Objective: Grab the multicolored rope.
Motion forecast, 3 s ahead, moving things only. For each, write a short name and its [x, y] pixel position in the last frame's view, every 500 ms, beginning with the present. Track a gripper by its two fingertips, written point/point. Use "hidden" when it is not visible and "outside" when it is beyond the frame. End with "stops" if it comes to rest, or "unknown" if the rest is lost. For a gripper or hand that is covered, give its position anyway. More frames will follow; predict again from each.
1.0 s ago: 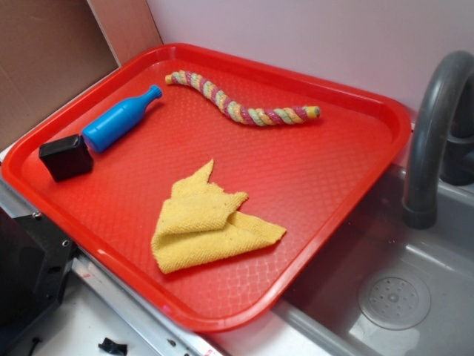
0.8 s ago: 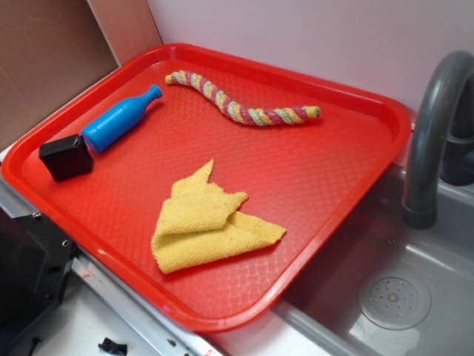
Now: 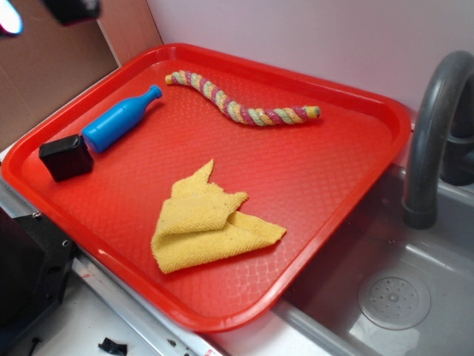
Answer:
multicolored rope: [237, 111] [237, 111] [237, 111] [237, 111] [226, 109] [200, 103] [173, 96]
robot's right gripper: [19, 18]/[81, 4] [102, 55]/[157, 25] [166, 78]/[209, 50] [190, 100]/[233, 77] [207, 103]/[234, 89] [207, 100]/[226, 95] [176, 35]/[198, 35]

